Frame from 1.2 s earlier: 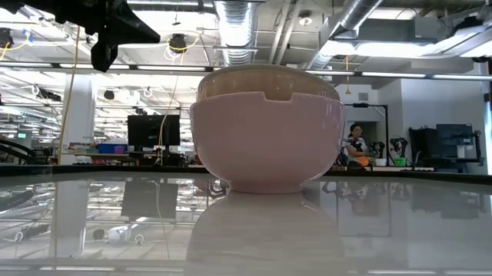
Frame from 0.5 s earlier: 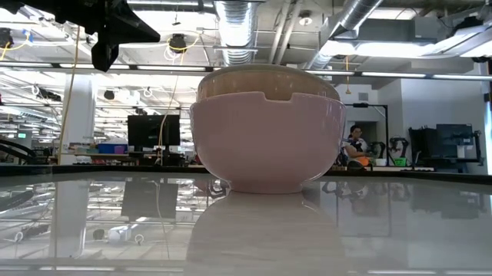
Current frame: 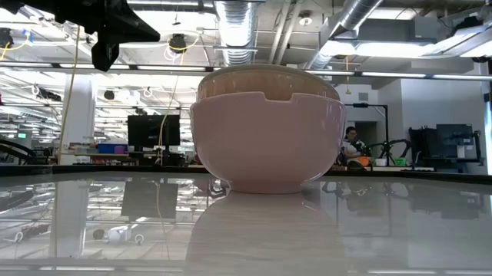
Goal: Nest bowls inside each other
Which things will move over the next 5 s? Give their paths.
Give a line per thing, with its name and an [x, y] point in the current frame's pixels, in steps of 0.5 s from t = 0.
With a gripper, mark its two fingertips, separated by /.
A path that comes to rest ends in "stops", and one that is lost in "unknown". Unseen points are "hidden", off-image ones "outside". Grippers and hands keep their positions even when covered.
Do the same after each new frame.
pink bowl: [268, 143] [268, 143] [268, 143] [268, 143] [264, 142] [258, 141] stops
beige bowl: [268, 110] [268, 110] [268, 110] [268, 110] [263, 115] [256, 122] [256, 115] [256, 115] [256, 115] [258, 123] [258, 123]
teal bowl: hidden hidden hidden [310, 65] [283, 97] [267, 114] hidden hidden hidden hidden hidden
robot's left gripper: [160, 37]/[160, 37] [161, 35]/[161, 35] [161, 35]/[161, 35] [160, 35]/[160, 35] [160, 35]/[160, 35] [160, 33]/[160, 33] [158, 9]/[158, 9] [188, 29]/[188, 29] [212, 70]/[212, 70] [216, 81]/[216, 81] [205, 11]/[205, 11]
robot's right gripper: outside outside [370, 31]/[370, 31] [282, 33]/[282, 33] [250, 103]/[250, 103] [243, 94]/[246, 104] [233, 7]/[242, 41] outside outside outside outside

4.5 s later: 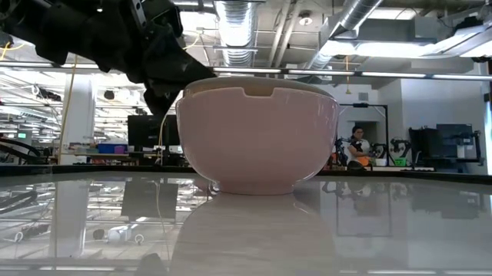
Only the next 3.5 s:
robot's left gripper: [216, 81]/[216, 81] [205, 11]/[205, 11] [163, 15]/[163, 15] [160, 22]/[160, 22] [166, 43]/[166, 43] [164, 80]/[164, 80] [152, 110]/[152, 110] [149, 121]/[149, 121]
robot's right gripper: outside outside outside outside [388, 39]/[388, 39] [383, 77]/[383, 77] [380, 109]/[380, 109] [380, 126]/[380, 126]

